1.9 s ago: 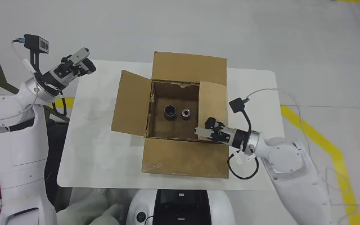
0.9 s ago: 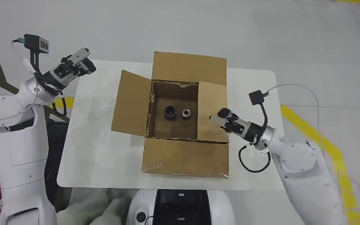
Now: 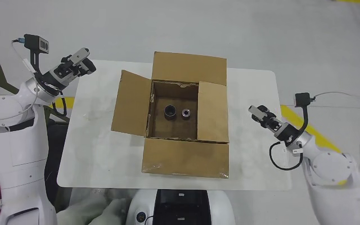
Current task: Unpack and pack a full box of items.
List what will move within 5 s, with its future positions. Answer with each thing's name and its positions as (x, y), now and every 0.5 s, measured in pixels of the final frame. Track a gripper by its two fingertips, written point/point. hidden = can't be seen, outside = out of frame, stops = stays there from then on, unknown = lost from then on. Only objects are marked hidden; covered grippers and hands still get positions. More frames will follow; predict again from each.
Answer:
brown cardboard box: (180, 113) (180, 113) (180, 113) (180, 113) (180, 113) (184, 114) (187, 114) stops
robot's left gripper: (94, 60)/(86, 51) (94, 60)/(86, 51) (97, 61)/(89, 53) (109, 82)/(103, 67) (127, 91)/(120, 79) (142, 80)/(130, 65) (168, 89)/(165, 77) (174, 103)/(181, 103) (172, 108)/(181, 110) (151, 78)/(152, 71) (123, 68)/(120, 57)

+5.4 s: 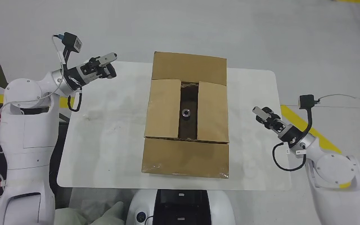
brown cardboard box: (187, 114) (187, 114) (187, 114) (187, 114) (187, 114) (188, 103) stops
robot's left gripper: (117, 67)/(114, 55) (117, 67)/(114, 55) (117, 67)/(114, 55) (117, 67)/(114, 55) (117, 67)/(114, 55) (117, 67)/(114, 55) (117, 67)/(114, 55) (117, 67)/(115, 55) (126, 64)/(128, 52) (143, 64)/(151, 55) (147, 64)/(156, 56)
robot's right gripper: (254, 109)/(259, 111) (257, 110)/(257, 116) (239, 143)/(235, 148) (228, 153)/(229, 158) (221, 158)/(220, 165) (232, 140)/(219, 151) (232, 125)/(219, 137) (227, 122)/(218, 133) stops

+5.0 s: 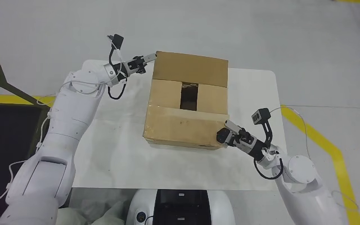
brown cardboard box: (188, 102) (188, 102) (188, 102) (188, 102) (188, 106) (188, 110) (187, 114) stops
robot's left gripper: (147, 64)/(156, 56) (146, 64)/(157, 55) (153, 64)/(166, 55) (157, 54)/(164, 40) (160, 44)/(151, 22) (164, 63)/(150, 48) (161, 84)/(149, 70) (158, 92)/(149, 78) (154, 89)/(146, 73) (130, 78)/(116, 60) (117, 75)/(106, 61)
robot's right gripper: (227, 122)/(218, 133) (227, 122)/(218, 133) (227, 122)/(218, 133) (227, 122)/(218, 133) (227, 122)/(218, 133) (227, 122)/(218, 133) (227, 122)/(218, 133) (230, 111)/(219, 123) (230, 96)/(223, 110) (232, 95)/(225, 110) (233, 95)/(225, 110)

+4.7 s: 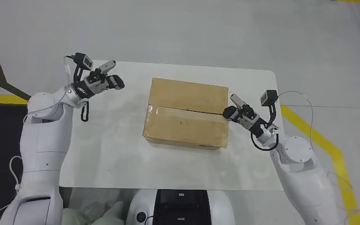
robot's left gripper: (125, 79)/(113, 62) (115, 79)/(106, 66) (116, 84)/(108, 73) (114, 90)/(106, 78) (106, 105)/(91, 96) (122, 125)/(115, 117) (118, 120)/(106, 109) (126, 125)/(119, 115) (130, 118)/(123, 107) (126, 111)/(120, 102) (118, 101)/(118, 100)

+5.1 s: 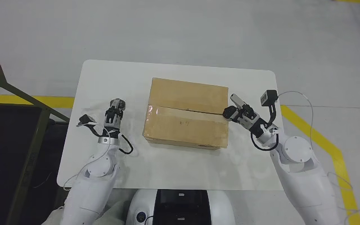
strip of clear tape: (99, 109) (118, 99) (137, 94) (159, 103) (164, 104) stops
robot's left gripper: (118, 98)/(117, 97) (129, 85)/(124, 81) (154, 88)/(150, 85) (175, 102)/(172, 100) (192, 112)/(192, 117) (168, 103)/(163, 111) (132, 94)/(118, 89) (96, 84)/(78, 72) (85, 81)/(65, 68) stops

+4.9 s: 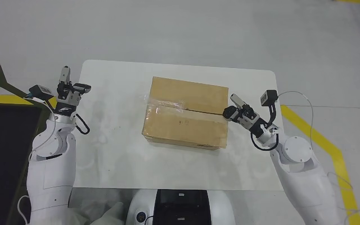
robot's right gripper: (233, 95)/(226, 110) (212, 86)/(205, 102) (175, 85)/(176, 101) (170, 86)/(171, 101) (144, 86)/(153, 101) (141, 87)/(153, 103) (161, 94)/(173, 111) (208, 91)/(218, 108) (224, 86)/(232, 103) (178, 86)/(186, 101) (149, 84)/(159, 100)

